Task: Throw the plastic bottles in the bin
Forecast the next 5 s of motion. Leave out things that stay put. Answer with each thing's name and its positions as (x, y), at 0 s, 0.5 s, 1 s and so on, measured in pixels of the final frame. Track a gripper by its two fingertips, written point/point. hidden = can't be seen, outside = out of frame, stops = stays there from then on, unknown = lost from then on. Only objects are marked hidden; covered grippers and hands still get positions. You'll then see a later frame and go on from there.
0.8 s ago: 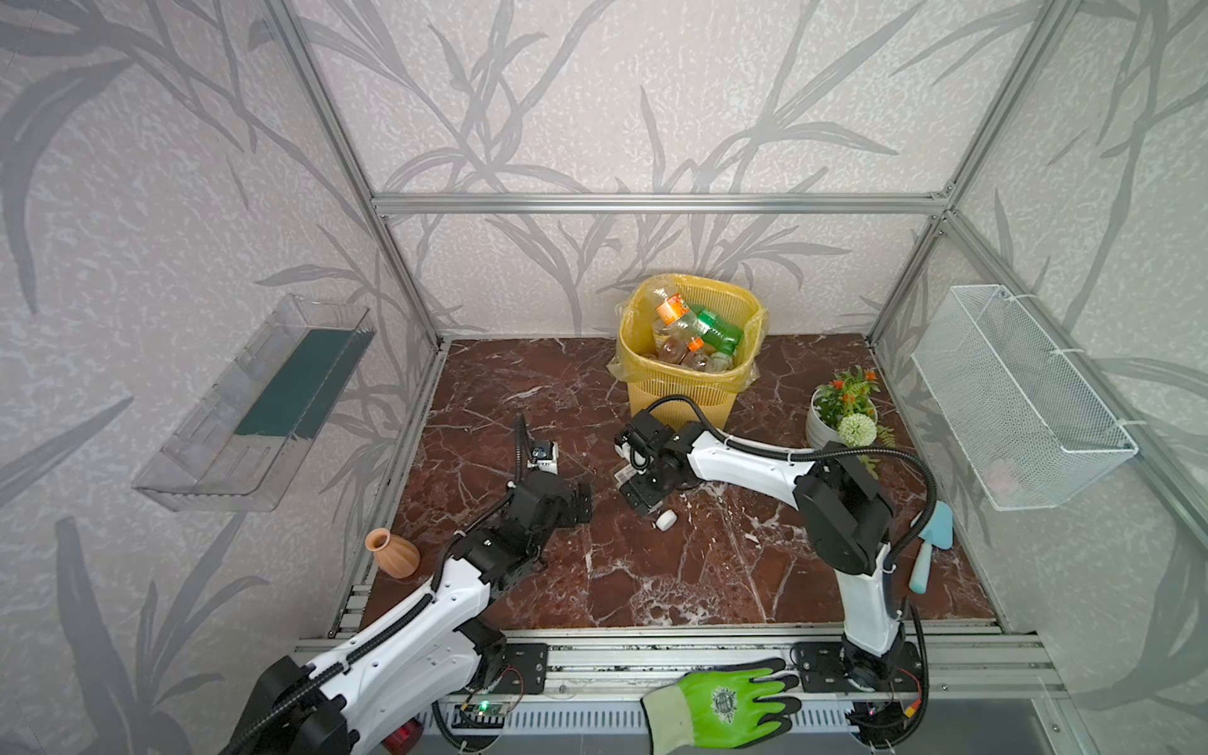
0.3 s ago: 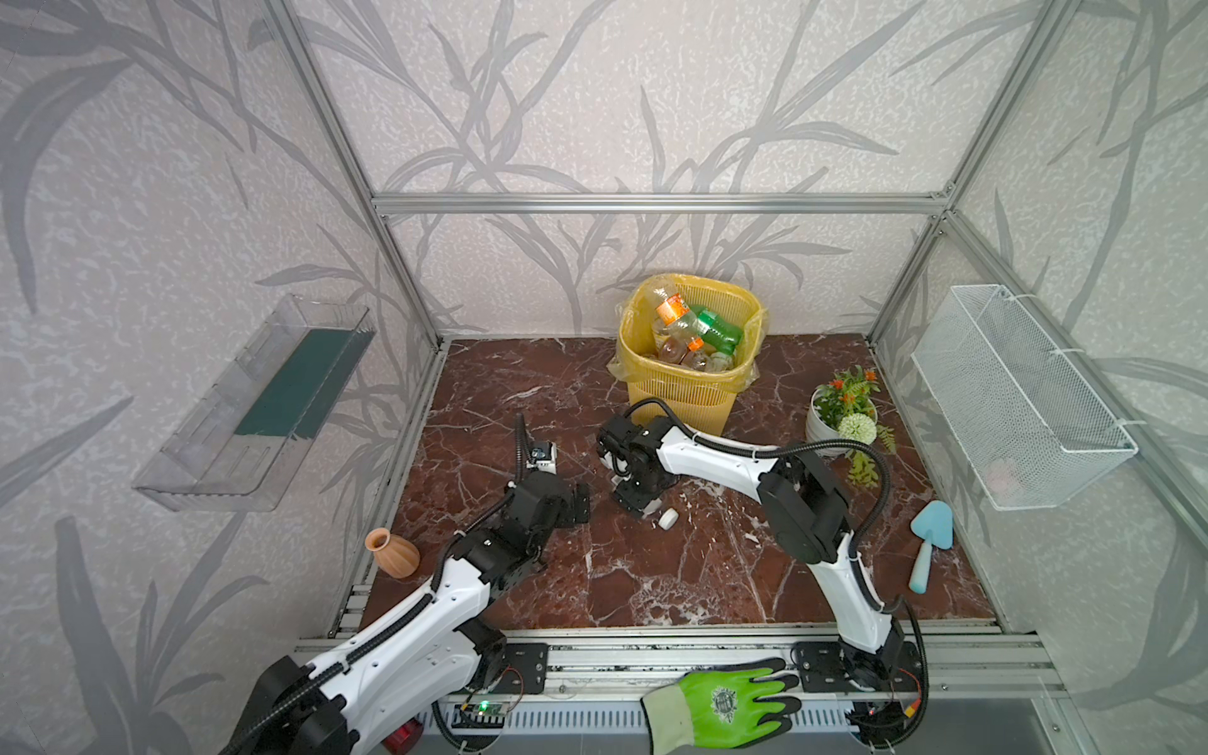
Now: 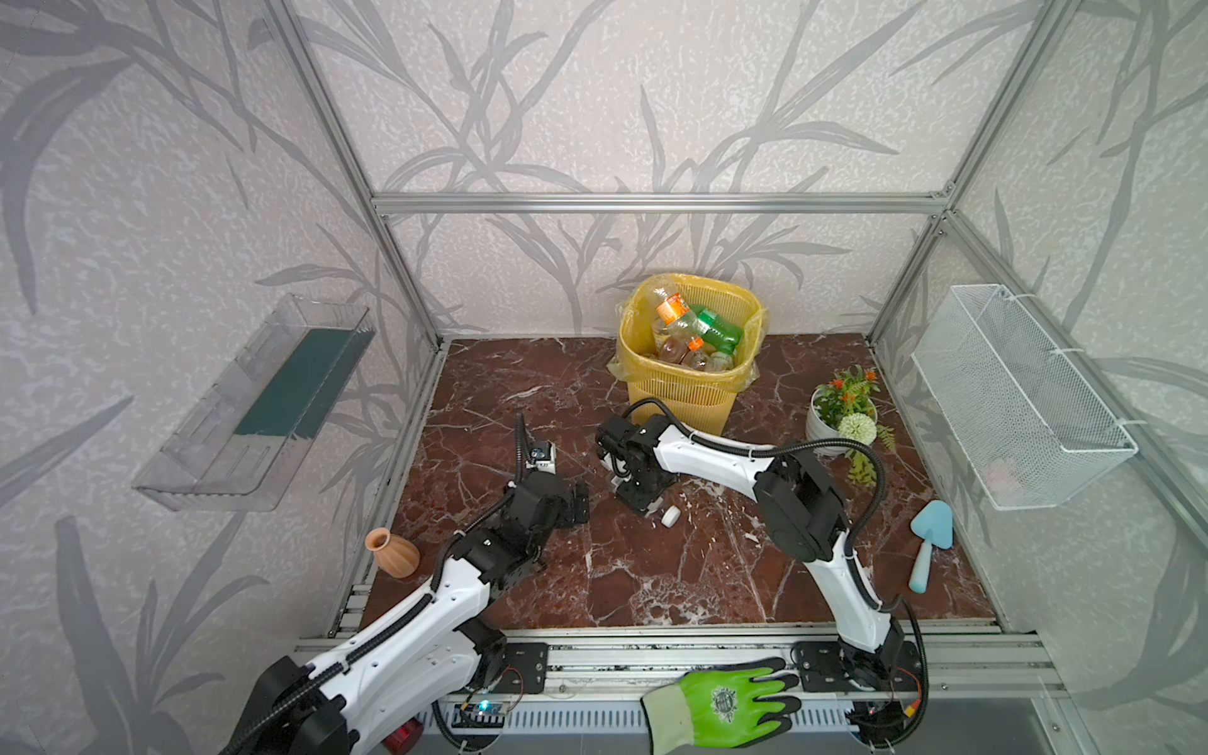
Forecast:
clear plastic bottle with white cap: (644, 495) (647, 479) (817, 411) (718, 360) (654, 331) stops
robot's left gripper: (533, 483)/(583, 484) (524, 480)/(574, 475) (519, 475)/(569, 467) (525, 476)/(575, 470) (523, 471)/(573, 464) (516, 478)/(566, 471) (489, 469)/(541, 460) (447, 468)/(499, 451) (446, 459)/(495, 442) (462, 450)/(509, 438) (463, 450)/(509, 438)
robot's right gripper: (634, 510)/(652, 488) (634, 491)/(654, 465) (754, 414)/(793, 375) (680, 287)/(723, 259) (693, 313)/(747, 282) (724, 368)/(775, 347) (778, 437)/(827, 432) (769, 453)/(816, 444) (769, 446)/(815, 439) stops

